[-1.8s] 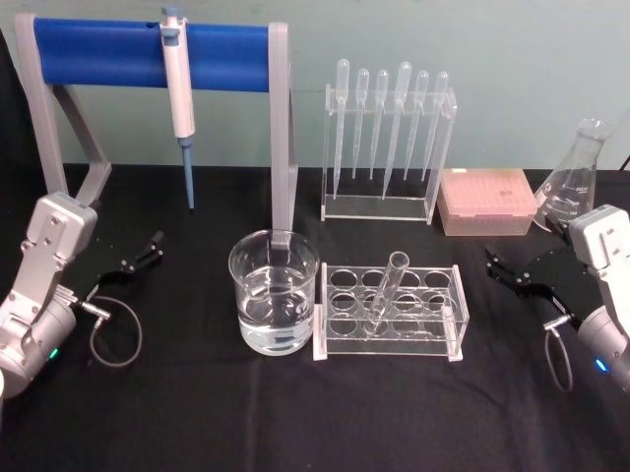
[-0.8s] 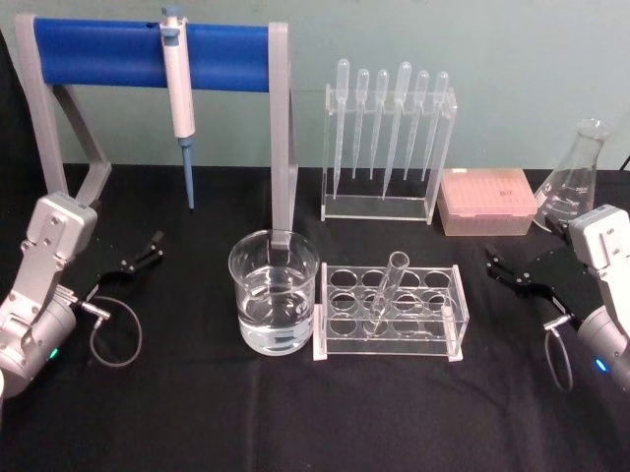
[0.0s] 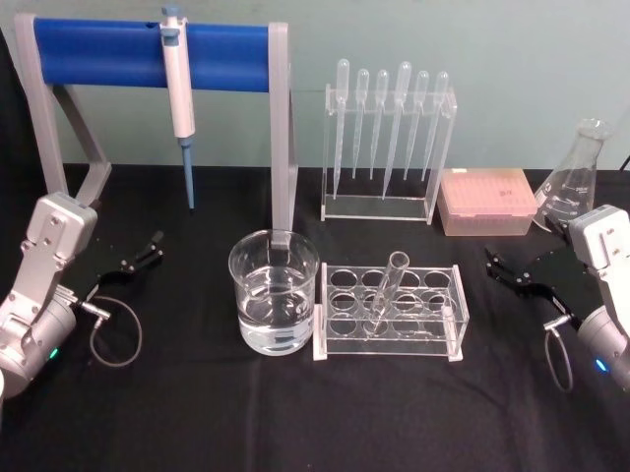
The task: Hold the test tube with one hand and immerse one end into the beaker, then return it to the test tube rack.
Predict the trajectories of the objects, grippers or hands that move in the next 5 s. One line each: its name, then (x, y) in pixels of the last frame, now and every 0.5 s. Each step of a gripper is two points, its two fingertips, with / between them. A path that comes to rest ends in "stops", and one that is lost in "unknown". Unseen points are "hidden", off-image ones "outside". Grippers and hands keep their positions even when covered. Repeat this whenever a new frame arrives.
robot's right gripper: (490, 253)/(546, 224) (490, 253)/(546, 224) (490, 253)/(546, 224) (490, 253)/(546, 224) (496, 252)/(554, 222) (502, 302)/(560, 264) (450, 340)/(501, 290) (386, 317)/(434, 264) (363, 301)/(411, 248) (364, 288)/(401, 248) (376, 278)/(390, 263)

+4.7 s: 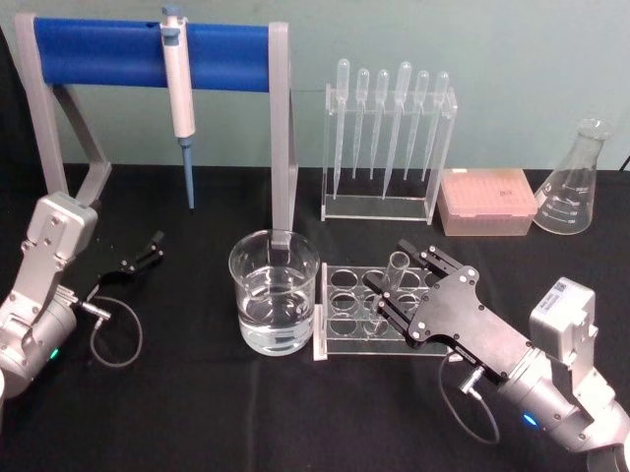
glass test tube: (385, 293) (389, 288) (395, 272) (396, 253) (405, 225) (404, 204) (401, 197) stops
robot's right gripper: (370, 281)/(397, 252) (377, 276)/(389, 263) (384, 254)/(397, 241) (381, 233)/(394, 220) (398, 192)/(411, 180) (388, 169)/(400, 157) stops

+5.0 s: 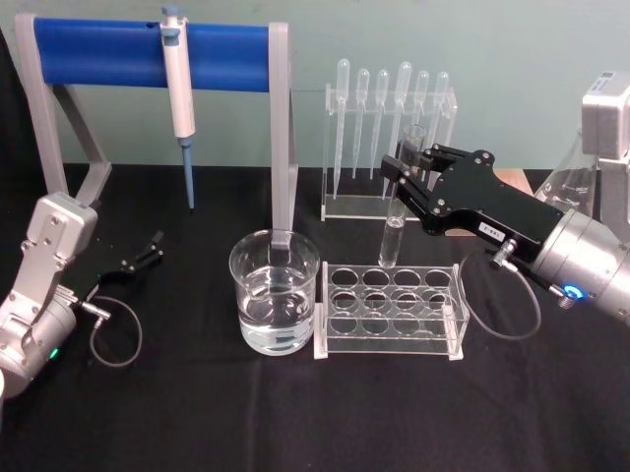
glass test tube: (401, 196) (376, 184) (317, 167) (285, 181) (274, 215) (273, 240) (273, 251) stops
robot's right gripper: (386, 169)/(398, 157) (358, 156)/(369, 143) (297, 139)/(308, 126) (266, 156)/(277, 143) (253, 193)/(263, 180) (252, 218)/(262, 206) (253, 228)/(262, 216) stops

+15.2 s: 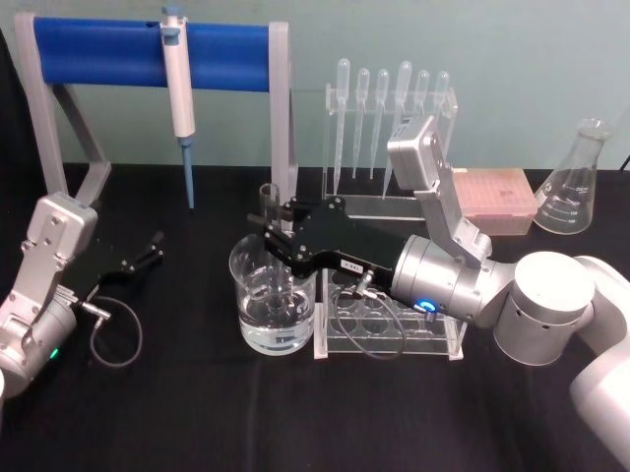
glass test tube: (273, 249) (273, 249) (273, 249) (272, 246) (275, 222) (302, 171) (370, 181) (401, 232) (395, 235) (389, 238) (383, 245)
robot's right gripper: (253, 226)/(263, 214) (253, 226)/(263, 213) (253, 226)/(263, 213) (253, 226)/(263, 213) (251, 197)/(261, 184) (285, 131)/(296, 118) (363, 154)/(374, 141) (386, 208)/(397, 195) (377, 208)/(388, 195) (374, 207)/(385, 195) (370, 217)/(380, 206)

